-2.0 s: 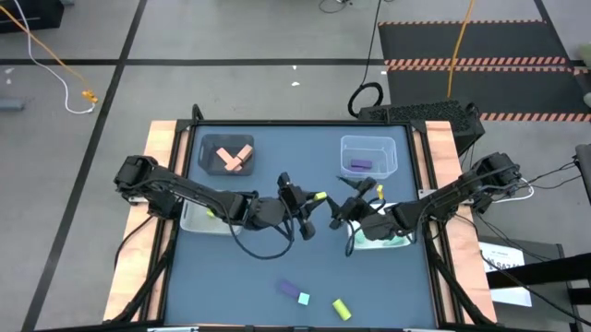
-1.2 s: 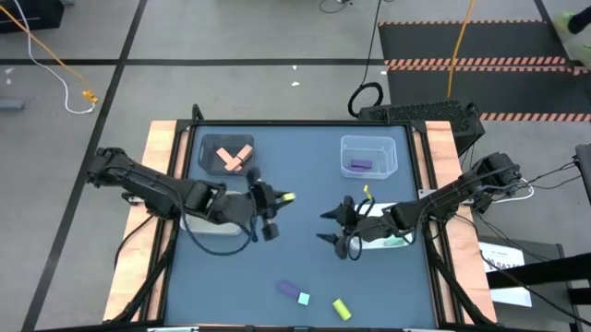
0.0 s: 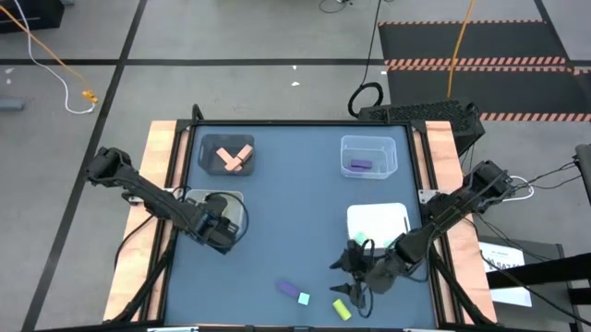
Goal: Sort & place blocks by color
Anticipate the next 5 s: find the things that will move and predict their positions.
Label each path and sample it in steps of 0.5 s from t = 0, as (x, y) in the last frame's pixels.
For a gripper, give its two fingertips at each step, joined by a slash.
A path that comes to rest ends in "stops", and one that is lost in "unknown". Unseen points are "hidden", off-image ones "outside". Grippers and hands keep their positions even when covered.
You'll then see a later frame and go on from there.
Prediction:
large lime cylinder: (342, 309) (342, 309) (342, 309) (342, 309) hidden (323, 275) (308, 251) (294, 227) (303, 223) stops
robot's left gripper: (211, 213)/(223, 220) (219, 220)/(232, 228) (220, 226)/(232, 234) (219, 229)/(231, 239) (218, 219)/(231, 227) (234, 202)/(247, 212) (269, 216)/(277, 233) (275, 216)/(282, 234) (299, 214)/(306, 232) (311, 213)/(316, 231) (314, 220)/(316, 229)
robot's right gripper: (330, 289)/(330, 269) (339, 314)/(339, 296) (335, 312)/(339, 293) (340, 309)/(344, 293) (342, 304)/(344, 297) (322, 279)/(323, 271) (299, 250)/(301, 241) (290, 230)/(291, 221) (304, 227)/(302, 218) stops

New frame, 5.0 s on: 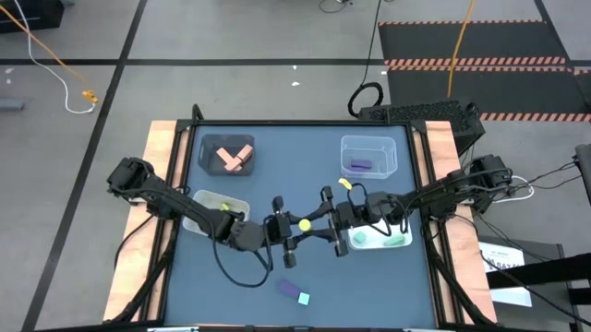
large lime cylinder: (305, 225) (303, 220) (290, 211) (259, 209) (227, 211) (227, 213) (224, 217) (221, 222) stops
mint cube: (304, 299) (304, 299) (304, 299) (304, 299) (304, 299) (304, 299) (304, 297) (304, 296) (305, 295) (306, 289) (312, 248)
robot's left gripper: (314, 220)/(316, 229) (313, 215)/(316, 225) (309, 208)/(311, 218) (254, 208)/(260, 213) (223, 214)/(230, 217) (216, 213)/(229, 218) (248, 222)/(258, 232) (263, 243)/(269, 257) (262, 244)/(268, 258) (262, 243)/(268, 258) (266, 231)/(273, 246)
robot's right gripper: (303, 231)/(300, 220) (318, 232)/(314, 213) (325, 229)/(323, 212) (316, 238)/(313, 220) (299, 248)/(298, 230) (307, 271)/(305, 253) (308, 299)/(304, 281) (299, 307)/(298, 288) (302, 298)/(302, 288) (303, 301)/(302, 293) (308, 249)/(308, 241)

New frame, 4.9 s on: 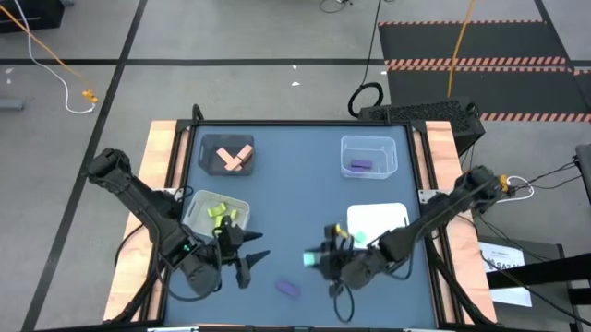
mint cube: (309, 259) (321, 211) (322, 194) (325, 197) (349, 212) (373, 226) hidden hidden hidden hidden hidden
purple rectangular block: (288, 289) (288, 289) (288, 289) (288, 289) (288, 289) (288, 289) (288, 289) (288, 289) (288, 289) (290, 286) (296, 253)
robot's left gripper: (264, 235)/(271, 251) (273, 205)/(282, 219) (279, 187)/(288, 199) (279, 186)/(289, 198) (278, 186)/(288, 199) (277, 204)/(285, 217) (282, 241)/(281, 257) (282, 266)/(279, 282) (288, 282)/(284, 298) (286, 283)/(285, 291) (296, 262)/(297, 268)
robot's right gripper: (306, 263)/(305, 254) (319, 210)/(320, 203) (317, 196)/(318, 188) (317, 196)/(319, 189) (343, 219)/(345, 213) (373, 233)/(376, 227) (361, 251)/(366, 235) (336, 259)/(334, 239) (329, 269)/(327, 248) (330, 274)/(327, 253) (331, 274)/(327, 253)

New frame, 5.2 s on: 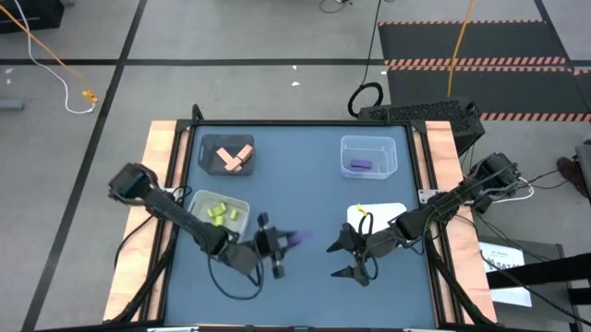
purple rectangular block: (298, 237) (298, 220) (298, 204) (298, 192) (299, 187) (300, 184) (301, 182) (298, 184) (301, 181) (307, 169) (311, 160)
robot's left gripper: (297, 236)/(299, 243) (297, 196)/(300, 203) (297, 184)/(302, 191) (296, 190)/(299, 196) (298, 186)/(301, 193) (299, 182)/(303, 188) (299, 178)/(303, 184) (296, 181)/(299, 187) (299, 177)/(302, 183) (297, 173)/(303, 184) (288, 179)/(298, 193)
robot's right gripper: (331, 275)/(327, 253) (324, 260)/(323, 236) (315, 242)/(318, 219) (307, 206)/(312, 186) (307, 184)/(311, 169) (308, 175)/(310, 169) (309, 170)/(309, 170) (305, 179)/(306, 174) (303, 177)/(304, 174) (301, 177)/(301, 176) (314, 159)/(314, 157)

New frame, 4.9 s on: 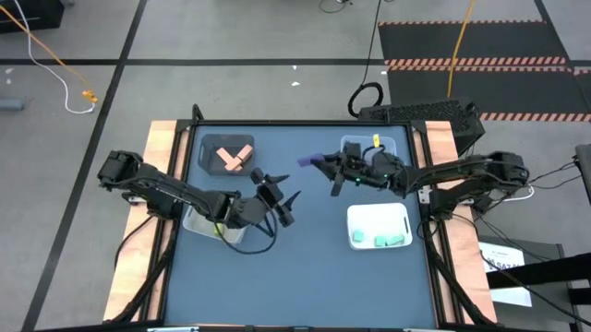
purple rectangular block: (311, 160) hidden hidden hidden hidden hidden hidden (380, 165) stops
robot's left gripper: (290, 175)/(300, 190) (279, 188)/(288, 200) (249, 189)/(257, 196) (224, 208)/(231, 212) (230, 197)/(232, 198) (234, 201)/(234, 201) (227, 196)/(227, 196) (225, 179)/(225, 179) (214, 172)/(215, 173) (205, 168)/(205, 168) (198, 162)/(198, 162)
robot's right gripper: (311, 160)/(311, 159) (339, 164)/(341, 163) (366, 159)/(370, 156) (362, 164)/(372, 155) (350, 171)/(356, 158) (350, 175)/(355, 163) (350, 180)/(355, 167) (365, 149)/(375, 141) (364, 153)/(373, 146) (364, 158)/(372, 151) (363, 162)/(372, 155)

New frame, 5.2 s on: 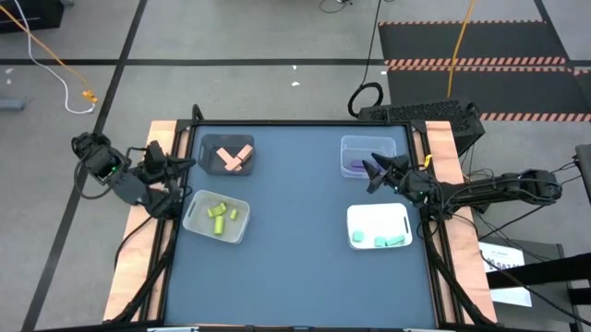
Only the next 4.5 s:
robot's left gripper: (198, 162)/(199, 162) (199, 162)/(199, 162) (219, 183)/(219, 184) (229, 197)/(229, 198) (232, 196)/(232, 196) (232, 196)/(232, 196) (228, 176)/(228, 177) (213, 146)/(213, 146) (191, 130)/(191, 130) (181, 126)/(181, 126)
robot's right gripper: (363, 161)/(371, 155) (363, 161)/(371, 155) (363, 161)/(372, 155) (363, 162)/(372, 155) (363, 162)/(372, 155) (364, 161)/(372, 154) (374, 152)/(381, 146) (397, 129)/(404, 128) (428, 114)/(437, 117) (448, 111)/(456, 117)

